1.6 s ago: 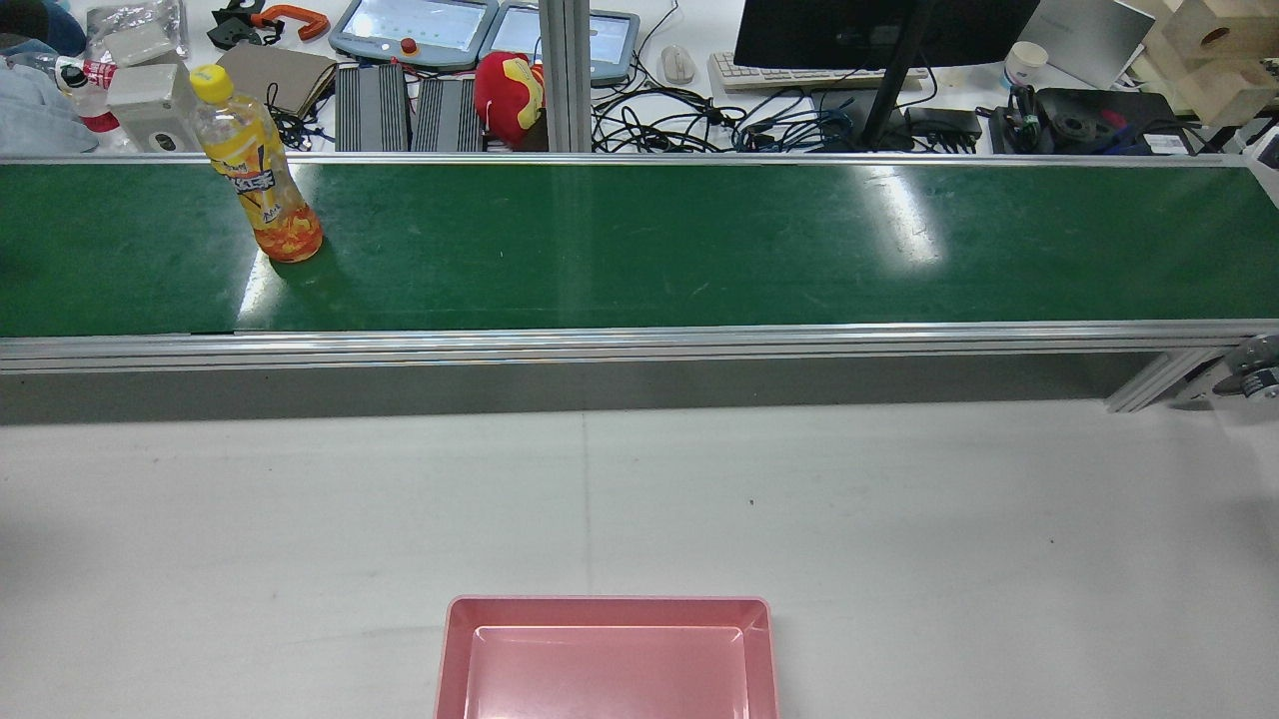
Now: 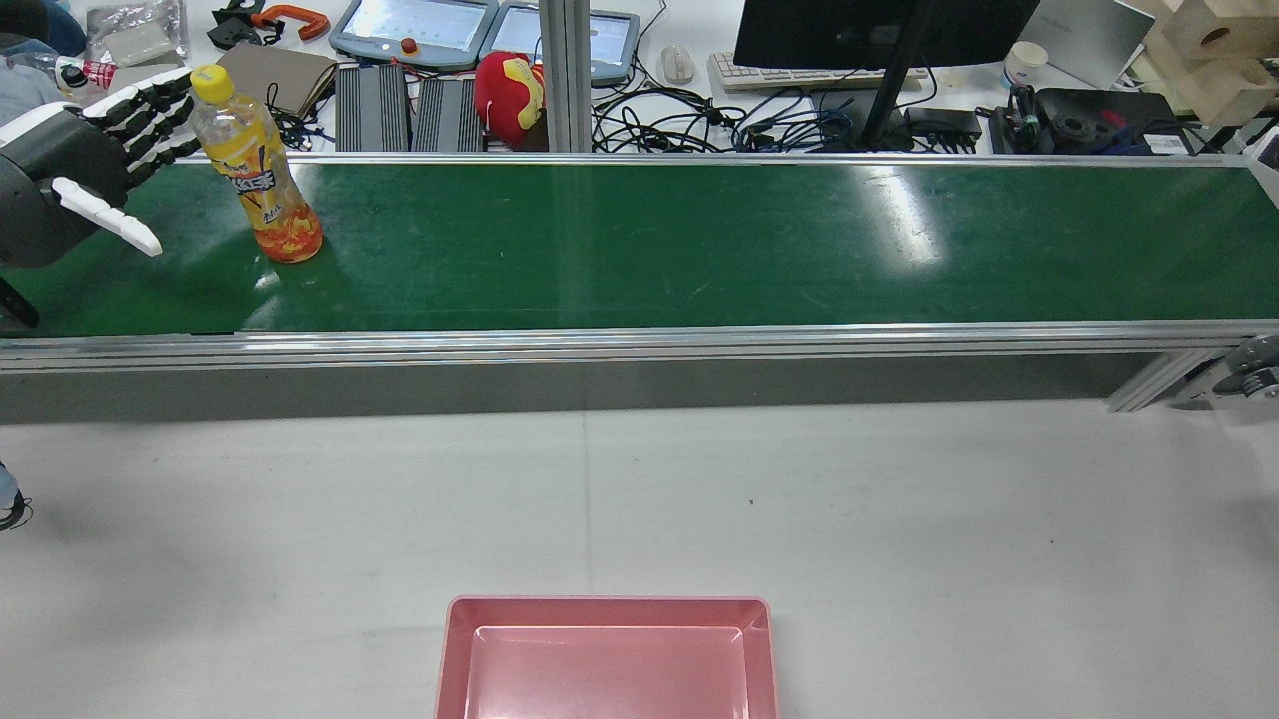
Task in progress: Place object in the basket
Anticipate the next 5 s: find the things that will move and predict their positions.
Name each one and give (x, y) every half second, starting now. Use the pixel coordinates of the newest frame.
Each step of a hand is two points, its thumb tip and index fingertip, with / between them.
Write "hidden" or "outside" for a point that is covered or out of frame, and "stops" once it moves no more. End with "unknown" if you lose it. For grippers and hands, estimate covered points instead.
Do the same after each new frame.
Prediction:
orange drink bottle with yellow cap: (258, 172) (258, 172) (258, 172) (256, 173) (240, 180) (238, 178) (320, 287) (425, 426) (531, 565) (573, 626) (582, 645)
five-fingered robot hand: (158, 252)/(194, 70) (201, 246)/(238, 75) (240, 245)/(278, 81) (261, 259)/(302, 93) (260, 247)/(306, 144) (279, 195)/(285, 152) (367, 302)/(372, 257) (473, 453)/(490, 389) (579, 604)/(608, 521) (602, 674)/(656, 579) (582, 701)/(665, 598)

